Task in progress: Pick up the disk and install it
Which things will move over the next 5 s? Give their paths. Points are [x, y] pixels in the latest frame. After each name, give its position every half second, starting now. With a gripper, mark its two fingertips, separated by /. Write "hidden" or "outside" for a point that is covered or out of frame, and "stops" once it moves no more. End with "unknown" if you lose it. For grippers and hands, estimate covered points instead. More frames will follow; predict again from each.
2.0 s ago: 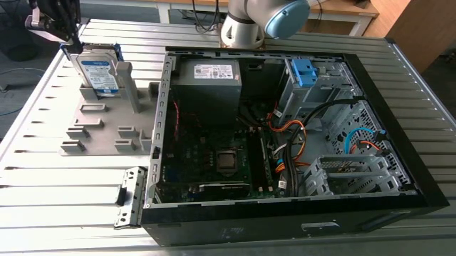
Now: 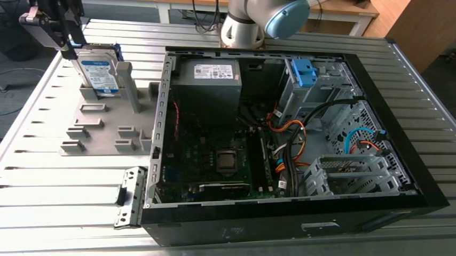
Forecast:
gripper: [83, 45]/[74, 60] [84, 45]/[75, 59] [85, 47]/[77, 60] [85, 47]/[77, 61] [85, 47]/[77, 60] [86, 46]/[78, 59] [88, 44]/[80, 57] [88, 43]/[80, 56] stops

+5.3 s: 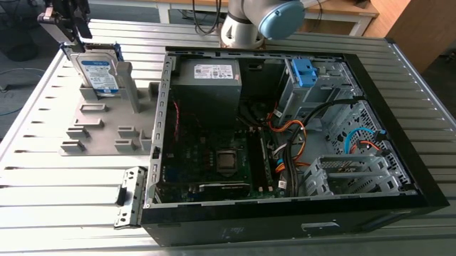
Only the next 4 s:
gripper: [89, 40]/[83, 53] [89, 41]/[82, 54] [89, 44]/[83, 57] [90, 47]/[85, 59] [92, 50]/[87, 62] [93, 52]/[88, 65] [93, 54]/[88, 66] stops

